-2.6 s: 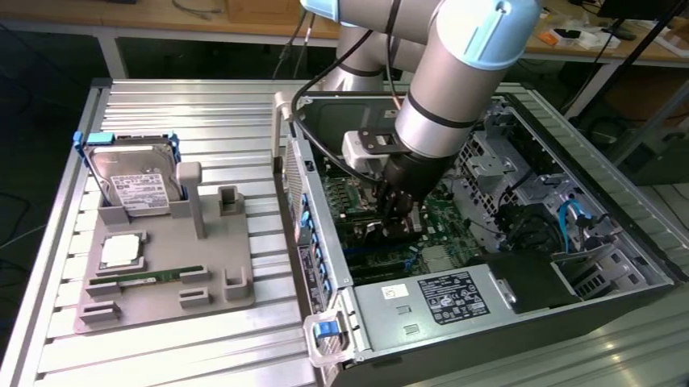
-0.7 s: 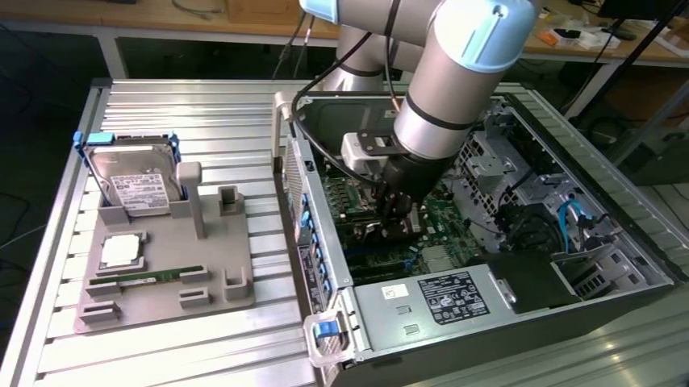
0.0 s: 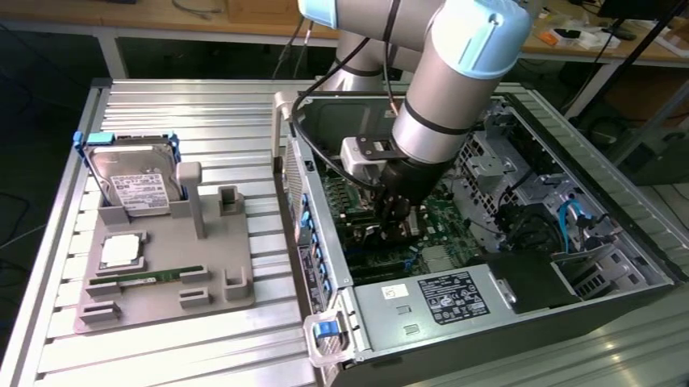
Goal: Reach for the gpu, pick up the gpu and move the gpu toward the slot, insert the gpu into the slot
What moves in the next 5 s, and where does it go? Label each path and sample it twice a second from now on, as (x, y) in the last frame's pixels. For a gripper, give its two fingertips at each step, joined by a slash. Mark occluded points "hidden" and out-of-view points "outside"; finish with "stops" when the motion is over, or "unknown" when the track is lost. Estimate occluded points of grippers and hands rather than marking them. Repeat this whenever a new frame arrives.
gripper: (375, 228)/(378, 238) (374, 231)/(377, 241) (374, 232)/(377, 241) (374, 232)/(377, 241) (374, 231)/(377, 241) (373, 229)/(378, 243) (375, 222)/(380, 235) (377, 215)/(382, 228) (378, 216)/(381, 224) (380, 220)/(380, 220) (381, 217)/(381, 218)

